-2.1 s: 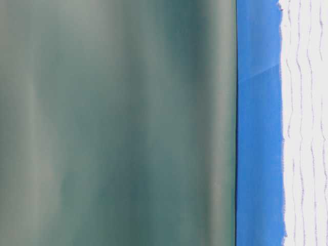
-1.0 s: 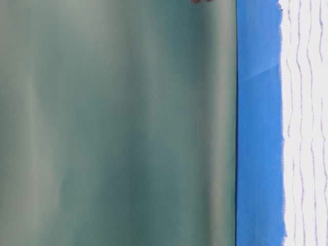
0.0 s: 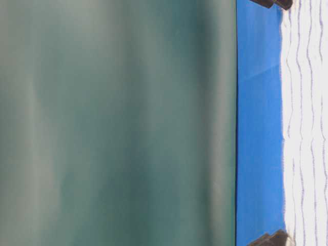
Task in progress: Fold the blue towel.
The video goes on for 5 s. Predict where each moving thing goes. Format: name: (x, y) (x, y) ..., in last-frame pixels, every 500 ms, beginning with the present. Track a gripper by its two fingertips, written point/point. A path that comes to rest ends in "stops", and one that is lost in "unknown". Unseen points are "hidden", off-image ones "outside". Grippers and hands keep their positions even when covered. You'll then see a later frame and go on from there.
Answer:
white towel with blue stripes: (306, 126) (305, 125) (304, 124) (300, 124) (290, 122) (295, 126) (318, 153) (325, 161) (327, 133) (327, 128) (327, 128)
left gripper: (285, 231)/(268, 234) (288, 233)/(279, 233) (289, 236)/(286, 233) (277, 239)/(274, 236) (251, 240)/(248, 238) outside outside outside outside outside outside
right gripper: (289, 9)/(270, 7) (284, 8)/(274, 9) (279, 7)/(276, 10) (263, 8)/(260, 11) (235, 7)/(232, 10) outside outside outside outside outside outside

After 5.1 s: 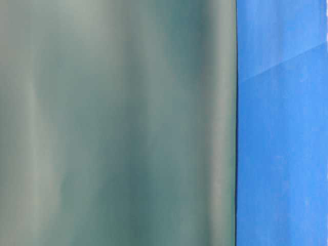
white towel with blue stripes: (327, 128) (326, 126) (316, 122) (296, 118) (284, 112) (267, 85) (272, 33) (274, 33) (284, 71) (295, 115) (295, 120)
left gripper: outside outside outside outside outside (259, 130)/(253, 126) (276, 4)/(270, 2) (277, 1)/(270, 0) (300, 38)/(297, 37) (327, 82)/(327, 80) (327, 130)/(327, 127)
right gripper: outside outside outside outside outside (181, 21)/(178, 24) (174, 62)/(172, 65) (186, 74)/(184, 77) (206, 103)/(204, 105) (227, 134)/(225, 137) (239, 140)/(235, 144)

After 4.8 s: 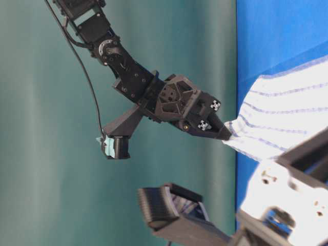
white towel with blue stripes: (293, 119) (297, 121) (297, 121) (297, 121) (297, 121) (297, 121) (296, 121) (290, 121) (274, 121) (270, 118) (286, 118)
left gripper: (327, 107)/(327, 105) (327, 162)/(327, 157) (272, 203)/(253, 189) (224, 173)/(216, 167) (220, 155)/(214, 153) (258, 152)/(254, 149) (270, 150)/(267, 147) (266, 155)/(263, 152) (228, 146)/(225, 143) (237, 155)/(233, 152) (279, 176)/(274, 171)
right gripper: (231, 136)/(228, 140) (249, 145)/(245, 150) (207, 110)/(203, 115) (211, 84)/(207, 89) (229, 78)/(226, 82) (266, 88)/(262, 92) (270, 90)/(268, 94) (260, 89)/(257, 93) (235, 85)/(232, 89) (228, 70)/(224, 75) (269, 51)/(265, 56)

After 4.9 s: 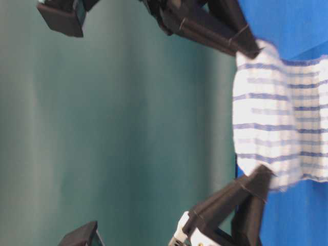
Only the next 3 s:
white towel with blue stripes: (281, 117) (309, 121) (317, 118) stops
left gripper: (271, 171)/(265, 166) (317, 198)/(315, 194) (327, 206)/(327, 196) (289, 216)/(285, 207) outside outside outside
right gripper: (259, 52)/(254, 57) (314, 45)/(313, 51) (327, 37)/(327, 46) (289, 20)/(285, 28) outside outside outside

